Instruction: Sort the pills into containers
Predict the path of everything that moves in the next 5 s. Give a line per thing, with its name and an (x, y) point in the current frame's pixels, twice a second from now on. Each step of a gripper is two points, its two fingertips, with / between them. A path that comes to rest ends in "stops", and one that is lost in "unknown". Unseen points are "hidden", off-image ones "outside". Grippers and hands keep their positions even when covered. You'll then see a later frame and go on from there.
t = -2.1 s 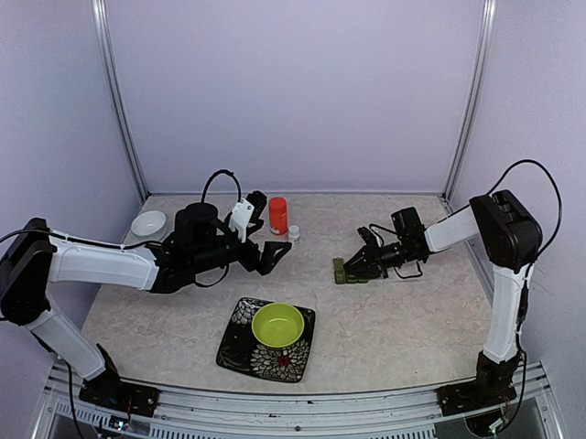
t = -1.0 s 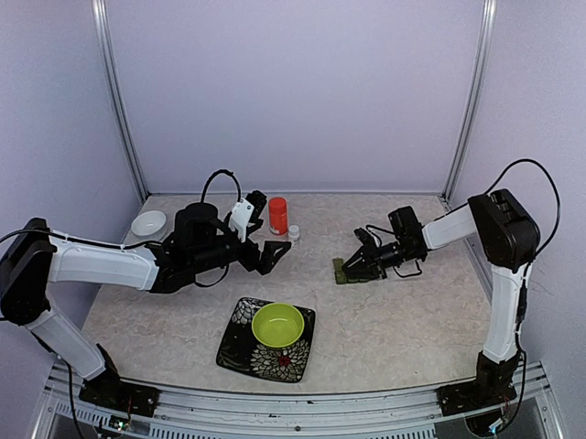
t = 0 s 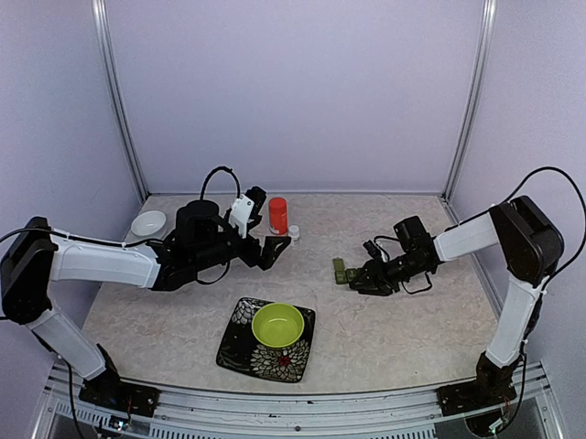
robot's left gripper: (262, 218)/(290, 239) (261, 218)/(289, 238) (261, 219)/(289, 238) (262, 219)/(290, 238) (270, 195)/(301, 213) (283, 181)/(309, 193) (283, 216)/(304, 228) (286, 217)/(302, 226) (288, 222)/(303, 230) (292, 228)/(299, 232) (297, 234)/(304, 238)
robot's right gripper: (350, 286)/(358, 291) (354, 269)/(362, 274) (350, 258)/(357, 263) (339, 256)/(346, 259) (340, 244)/(361, 249) (360, 244)/(382, 248) (369, 230)/(390, 234) (370, 234)/(391, 238) (369, 237)/(390, 241) (369, 239)/(388, 243) (362, 242)/(376, 244)

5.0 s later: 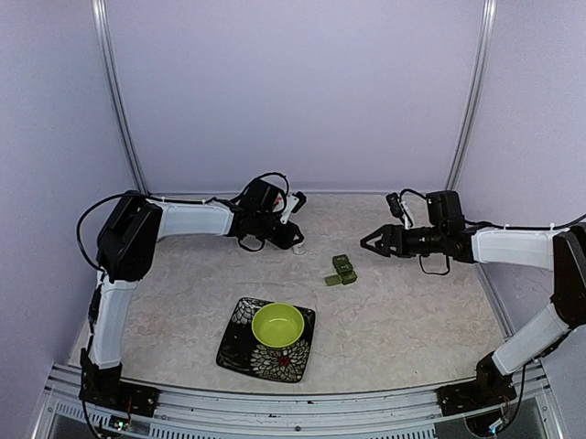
small white pill bottle: (298, 245) (329, 234) (355, 234) (358, 237) (356, 236) (357, 224) (358, 226) (345, 233) (343, 235) (344, 231) (348, 225)
white bottle cap: (296, 238) (323, 225) (346, 223) (349, 226) (347, 225) (347, 214) (348, 216) (335, 224) (333, 225) (334, 222) (338, 215)
robot's left gripper: (297, 234)/(304, 238) (329, 213)/(333, 219) (349, 221)/(350, 230) (353, 224)/(353, 234) (353, 224)/(353, 234) (346, 215)/(350, 218) (339, 203)/(349, 212) (347, 209)/(355, 220) (348, 210)/(355, 222) (347, 212)/(355, 223) (343, 215)/(350, 225)
robot's right gripper: (361, 243)/(374, 245) (367, 240)/(365, 238) (369, 243)/(355, 233) (365, 247)/(350, 237) (356, 243)/(349, 238) (349, 229)/(349, 221) (353, 233)/(352, 225) (333, 246)/(333, 239) (333, 243)/(333, 235) (337, 236)/(337, 229) (343, 231)/(344, 224)

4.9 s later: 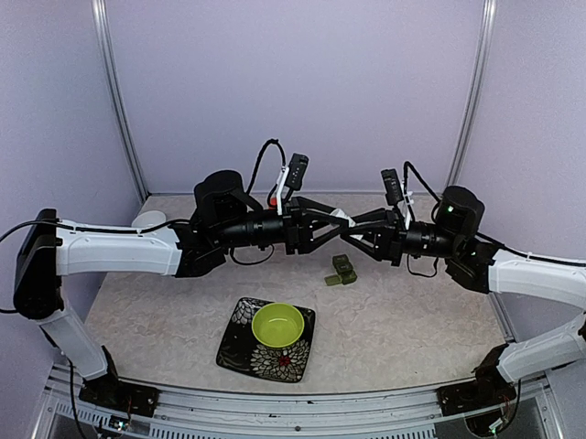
small white pill bottle: (348, 225) (349, 225) (351, 227) (350, 231) (353, 239) (362, 249) (370, 254) (374, 257) (374, 256) (373, 259) (372, 263)
white bottle cap: (338, 215) (339, 215) (341, 216) (338, 214) (330, 212) (303, 219) (272, 230) hidden hidden hidden (241, 260)
robot's left gripper: (343, 215)/(350, 225) (342, 214)/(349, 225) (339, 212)/(345, 218) (339, 212)/(344, 215) (330, 208)/(336, 209) (295, 225)/(303, 226) (258, 233)/(267, 235) (241, 248)/(252, 250) (237, 256)/(248, 258) (231, 252)/(254, 256) (239, 231)/(271, 237)
robot's right gripper: (342, 231)/(343, 224) (344, 231)/(345, 224) (344, 233)/(344, 225) (344, 234)/(345, 226) (345, 245)/(347, 236) (356, 255)/(360, 246) (364, 260)/(368, 252) (367, 262)/(371, 254) (368, 261)/(372, 253) (367, 261)/(371, 254) (365, 267)/(370, 261)

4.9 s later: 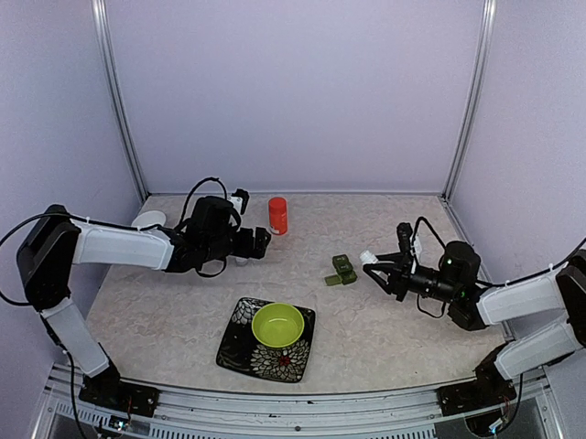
small white pill bottle: (373, 262) (366, 267) (362, 271) (359, 274) (360, 274) (360, 274) (360, 271) stops
robot's left gripper: (238, 231)/(270, 237) (246, 234)/(278, 241) (247, 236)/(279, 244) (248, 239)/(280, 246) stops
robot's right gripper: (365, 266)/(370, 260) (359, 268)/(364, 264) (354, 272)/(360, 269) (351, 276)/(358, 273) stops

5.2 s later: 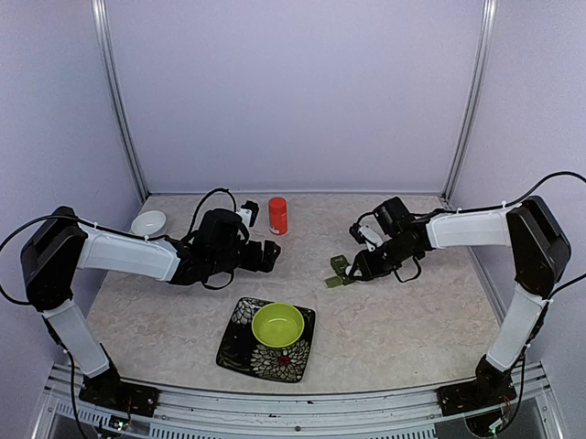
small white pill bottle: (357, 270) (356, 272) (355, 269) (356, 271) (356, 274) (357, 273) (363, 270) (378, 257) (393, 248) (403, 243) (399, 245)
robot's left gripper: (248, 243)/(280, 250) (248, 243)/(280, 250) (248, 243)/(280, 250) (248, 243)/(280, 250) (249, 243)/(281, 250) (250, 245)/(281, 252) (253, 247)/(285, 255) (265, 234)/(297, 243) (235, 217)/(266, 221) (238, 239)/(259, 244) (234, 247)/(252, 252)
robot's right gripper: (350, 277)/(358, 275) (349, 279)/(357, 277) (348, 275)/(356, 273) (349, 280)/(356, 278) (347, 278)/(354, 275) (349, 277)/(356, 274) (353, 271)/(359, 267) (376, 262)/(380, 254) (393, 249)/(397, 237) stops

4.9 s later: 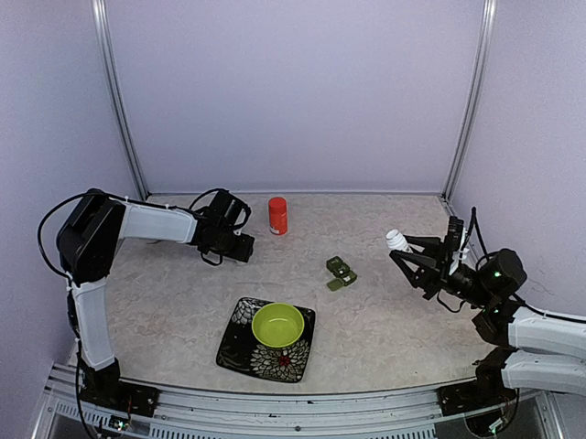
small white pill bottle: (399, 245) (397, 247) (397, 247) (396, 247) (395, 248) (394, 247) (392, 247) (391, 247) (383, 249) (370, 251) (364, 248)
white bottle cap: (241, 260) hidden hidden hidden hidden hidden hidden hidden hidden hidden (342, 232)
robot's left gripper: (234, 246)/(252, 252) (237, 251)/(252, 255) (236, 254)/(250, 258) (236, 258)/(248, 261) (237, 257)/(248, 261) (238, 258)/(248, 261) (238, 257)/(250, 261) (240, 258)/(248, 260) (257, 247)/(265, 249) (312, 241)/(319, 243) (335, 231)/(340, 232)
robot's right gripper: (392, 252)/(396, 240) (390, 253)/(393, 242) (389, 254)/(393, 243) (388, 254)/(392, 244) (387, 255)/(391, 245) (386, 253)/(390, 243) (385, 254)/(389, 243) (385, 253)/(388, 242) (378, 256)/(381, 245) (362, 261)/(365, 249) (355, 258)/(360, 246)

